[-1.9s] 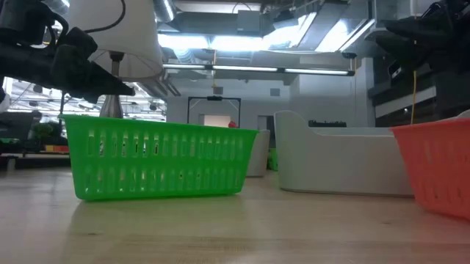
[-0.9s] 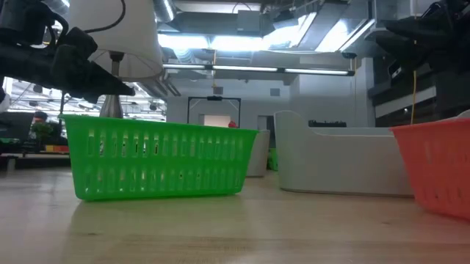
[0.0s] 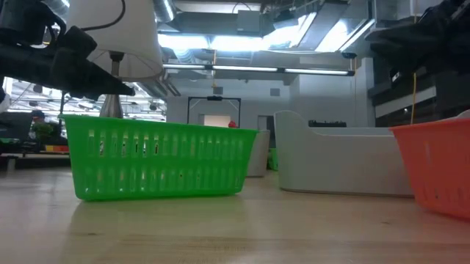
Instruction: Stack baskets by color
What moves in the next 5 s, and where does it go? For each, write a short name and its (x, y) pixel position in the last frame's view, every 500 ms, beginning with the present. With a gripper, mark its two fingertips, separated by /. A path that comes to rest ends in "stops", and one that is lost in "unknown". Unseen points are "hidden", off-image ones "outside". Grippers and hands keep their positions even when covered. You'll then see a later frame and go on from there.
robot's left gripper: (132, 90)/(132, 90) (132, 93)/(132, 93) (132, 92)/(132, 92) (133, 91)/(133, 91) (133, 92)/(133, 92) (135, 80)/(135, 80) (133, 90)/(133, 90) stops
robot's right gripper: (378, 35)/(371, 46) (361, 71)/(358, 81) (352, 50)/(348, 60) (353, 47)/(347, 57) outside (314, 10)/(312, 17) (313, 5)/(311, 13) (389, 63)/(390, 71) outside outside outside

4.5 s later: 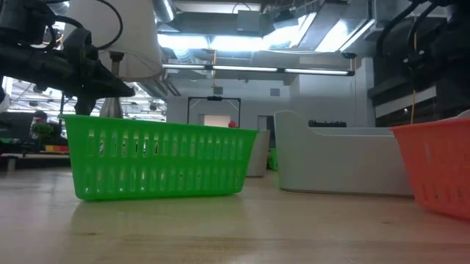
green slotted basket: hidden hidden hidden hidden hidden hidden (457, 116) (397, 73) (320, 50) (274, 98) hidden
gray plastic bin: (375, 155) (375, 155) (375, 155) (375, 155) (375, 155) (374, 155) (367, 155) (364, 155) stops
robot's right gripper: outside outside outside outside outside outside outside (375, 50)/(375, 50) (315, 37)/(315, 36) (262, 88)/(263, 88) (285, 133)/(285, 133)

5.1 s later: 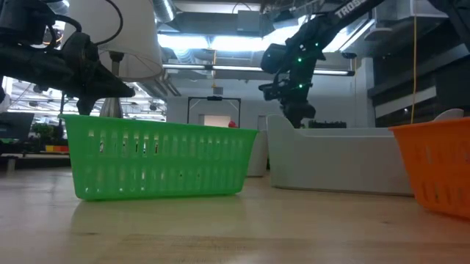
robot's right gripper: (285, 136)/(285, 135) (285, 137)/(285, 136) (288, 138)/(288, 137) (288, 138)/(288, 137) (288, 138)/(287, 137) (289, 138)/(288, 137) (286, 121)/(287, 119) (355, 104)/(355, 104) (351, 135)/(354, 134) (328, 127)/(331, 128) (330, 115)/(330, 119)

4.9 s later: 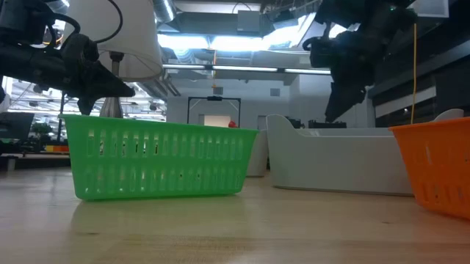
gray plastic bin: (363, 155) (359, 141) (355, 127) (344, 103) (321, 61) (328, 72) (347, 103) (344, 103) (362, 113) (360, 118) (355, 127)
robot's right gripper: (328, 115)/(328, 120) (342, 132)/(342, 135) (341, 139)/(341, 139) (325, 83)/(325, 83) (314, 34)/(314, 34) (335, 51)/(335, 51) (337, 88)/(337, 88) (332, 90)/(332, 90) (344, 104)/(344, 104) (344, 109)/(344, 109) (337, 123)/(337, 123)

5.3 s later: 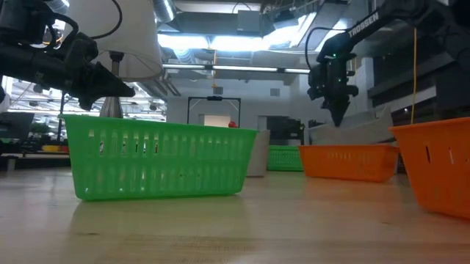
gray plastic bin: (352, 133) (352, 140) (352, 141) (349, 136) (340, 128) (338, 136) (338, 145) (339, 150) stops
gray plastic bin: (355, 157) hidden hidden hidden (343, 156) stops
robot's right gripper: (337, 127)/(337, 127) (335, 133)/(334, 133) (333, 133)/(333, 133) (335, 125)/(335, 125) (325, 118)/(325, 118) (326, 126)/(326, 126) (325, 133)/(324, 133) (325, 131)/(324, 132) (303, 100)/(303, 103) (304, 84)/(302, 91) (375, 106)/(373, 116)

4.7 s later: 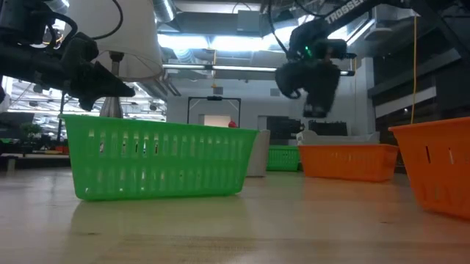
gray plastic bin: (225, 154) (225, 154) (225, 154) (225, 154) (228, 154) (231, 154) (234, 154) (248, 102) (293, 78) (328, 95) (339, 115)
robot's right gripper: (329, 101)/(327, 109) (375, 109)/(369, 118) (243, 105)/(240, 108) (233, 123)/(231, 123) (232, 144)/(230, 144) (228, 155)/(227, 154) (237, 168)/(236, 168) (261, 117)/(261, 117) (310, 79)/(310, 79) (346, 104)/(346, 104) (350, 123)/(350, 123)

